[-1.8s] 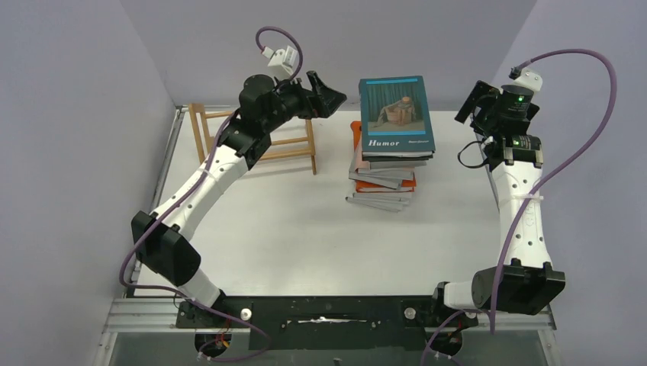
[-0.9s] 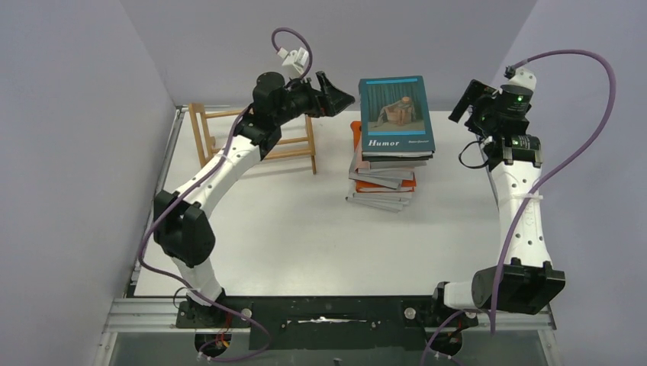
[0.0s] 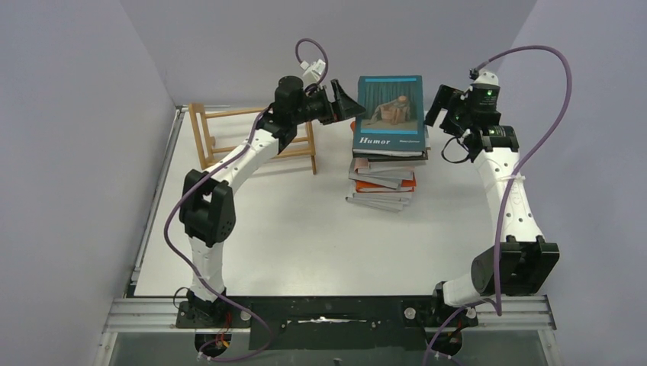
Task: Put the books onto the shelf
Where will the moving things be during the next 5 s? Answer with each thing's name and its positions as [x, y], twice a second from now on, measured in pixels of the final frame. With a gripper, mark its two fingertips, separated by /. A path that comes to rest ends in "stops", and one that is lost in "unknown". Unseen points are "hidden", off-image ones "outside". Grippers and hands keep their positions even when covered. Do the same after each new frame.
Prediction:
teal Humor book: [390, 116] [386, 114] [386, 113] [378, 112] [368, 107] [365, 96] [290, 69] [227, 85] [212, 110] [205, 124] [201, 126]
robot's left gripper: [351, 113]/[366, 110] [358, 115]/[370, 110] [364, 117]/[374, 113] [362, 120]/[373, 116] [357, 114]/[365, 112] [355, 106]/[357, 105] [314, 70]/[319, 70] [225, 95]/[234, 92] [206, 126]/[216, 123] [209, 131]/[218, 131] [201, 133]/[211, 132]
robot's right gripper: [427, 116]/[456, 124] [423, 115]/[453, 123] [422, 112]/[451, 119] [413, 108]/[444, 113] [401, 107]/[432, 110] [401, 102]/[432, 105] [423, 98]/[457, 104] [426, 107]/[459, 113] [423, 118]/[455, 124] stops

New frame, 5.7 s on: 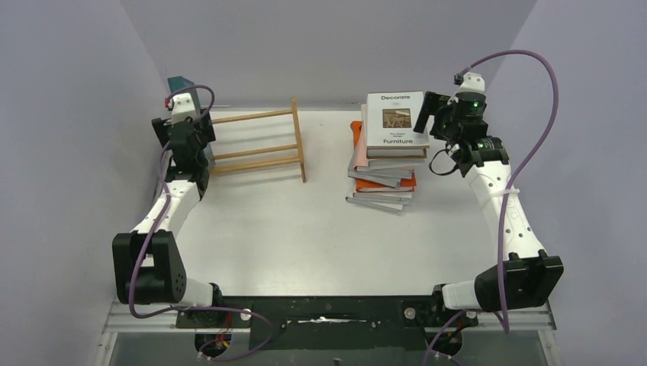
white Decorate Furniture book: [396, 124] [396, 124] [396, 124] [396, 124] [396, 124] [396, 124] [393, 124] [389, 125] [384, 126] [381, 125] [378, 121]
robot's left gripper: [171, 128]/[199, 122] [163, 135]/[191, 128] [116, 107]/[149, 93] [234, 65]/[259, 60] [328, 106]/[349, 106] [349, 113]/[370, 114] [350, 121]/[370, 121] [354, 126]/[370, 124] [358, 129]/[373, 127] [356, 129]/[370, 126] [361, 123]/[372, 121]
robot's right gripper: [419, 119]/[450, 124] [419, 119]/[450, 124] [419, 119]/[450, 124] [429, 111]/[461, 119] [445, 116]/[476, 126] [433, 120]/[463, 128] [423, 120]/[453, 126] [420, 119]/[449, 125] [413, 120]/[443, 125] [409, 120]/[439, 125] [405, 120]/[435, 123]

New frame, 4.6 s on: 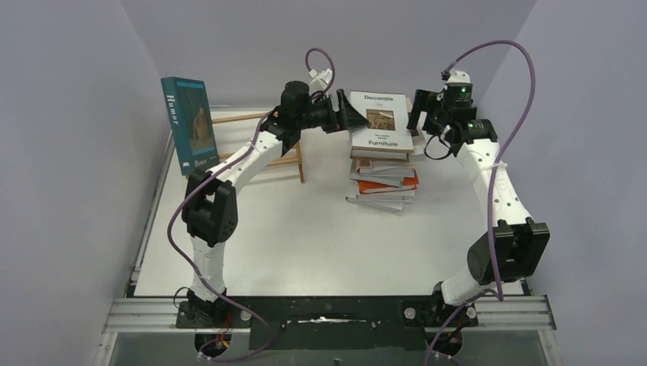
white Decorate Furniture book: [380, 124] [377, 120] [375, 116] [353, 94] [285, 84] [213, 116] [207, 126] [208, 132] stops
robot's left gripper: [356, 125]/[369, 123] [361, 124]/[373, 121] [364, 123]/[369, 121] [358, 110]/[362, 110] [247, 67]/[256, 66] [209, 130]/[217, 128] [208, 134]/[215, 133] [203, 140]/[211, 139] [198, 141]/[210, 138] [185, 124]/[199, 120] [274, 76]/[291, 75]
robot's right gripper: [409, 120]/[439, 125] [404, 119]/[434, 123] [405, 115]/[436, 118] [414, 108]/[446, 112] [418, 113]/[450, 118] [415, 119]/[447, 123] [414, 124]/[445, 128] [412, 124]/[443, 128] [412, 124]/[442, 128] [411, 124]/[442, 129] [420, 115]/[451, 121]

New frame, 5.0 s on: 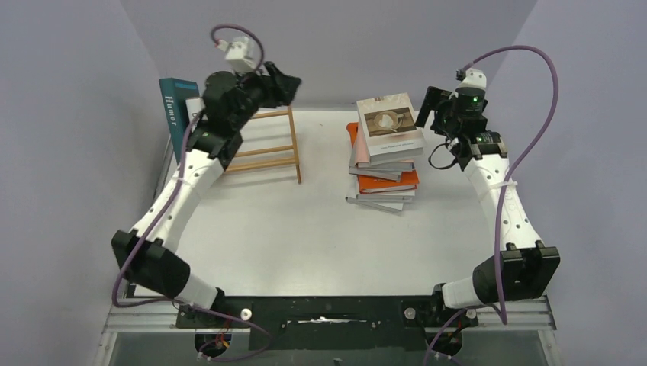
cream Afternoon Tea book: [389, 128] [389, 128] [389, 128] [383, 127] [380, 127] stops
robot's left gripper: [283, 79]/[299, 79] [339, 126]/[352, 125] [356, 131]/[368, 130] [357, 133]/[370, 131] [351, 133]/[364, 131] [334, 132]/[348, 127] [345, 127]/[357, 123] [350, 133]/[360, 128] [354, 135]/[363, 130] stops
robot's right gripper: [421, 114]/[452, 120] [428, 119]/[457, 127] [422, 122]/[451, 129] [411, 124]/[440, 130] [406, 125]/[434, 129] [406, 124]/[434, 129] [405, 124]/[434, 129] [404, 125]/[432, 129] [399, 126]/[428, 129] [393, 126]/[421, 127] [394, 124]/[423, 126]

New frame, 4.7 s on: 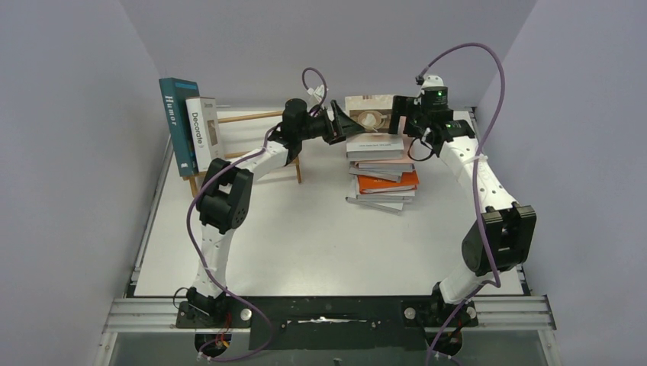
cream Afternoon Tea book: [374, 126] [378, 126] [380, 125] [376, 124] [362, 112] [343, 92] [324, 72] [277, 87] [226, 124] [218, 130] [216, 132]
robot's left gripper: [356, 135]/[365, 129] [359, 134]/[367, 129] [359, 134]/[367, 129] [359, 134]/[367, 129] [359, 134]/[367, 128] [356, 122]/[361, 121] [341, 109]/[346, 109] [246, 70]/[256, 69] [227, 138]/[236, 136] [216, 142]/[225, 140] [216, 142]/[226, 140]
robot's right gripper: [390, 126]/[418, 127] [399, 123]/[428, 126] [415, 121]/[445, 126] [407, 126]/[435, 130] [397, 128]/[425, 129] [390, 126]/[419, 125] [395, 118]/[425, 118] [404, 117]/[434, 119] [401, 125]/[431, 127] stops

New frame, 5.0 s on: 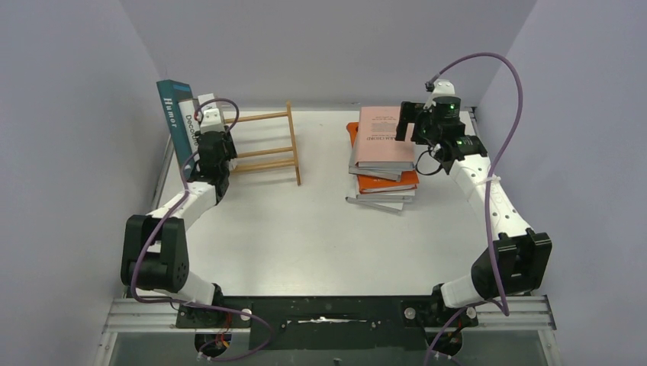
pink book: [385, 138] [385, 138] [385, 138] [385, 138] [385, 138] [382, 137] [376, 136] [374, 135] [372, 132] [369, 131] [366, 128]
robot's left gripper: [216, 142]/[226, 141] [210, 141]/[230, 137] [213, 101]/[234, 97] [307, 99]/[328, 103] [333, 125]/[350, 126] [342, 135]/[358, 135] [347, 143]/[363, 142] [352, 143]/[366, 142] [351, 140]/[364, 138] [350, 144]/[362, 142] [347, 138]/[359, 137]
robot's right gripper: [398, 129]/[427, 129] [397, 132]/[426, 133] [397, 132]/[426, 133] [423, 131]/[453, 138] [422, 136]/[452, 143] [413, 141]/[442, 147] [401, 146]/[429, 150] [400, 142]/[428, 145] [396, 138]/[424, 139] [393, 138]/[420, 137] [392, 132]/[419, 130]

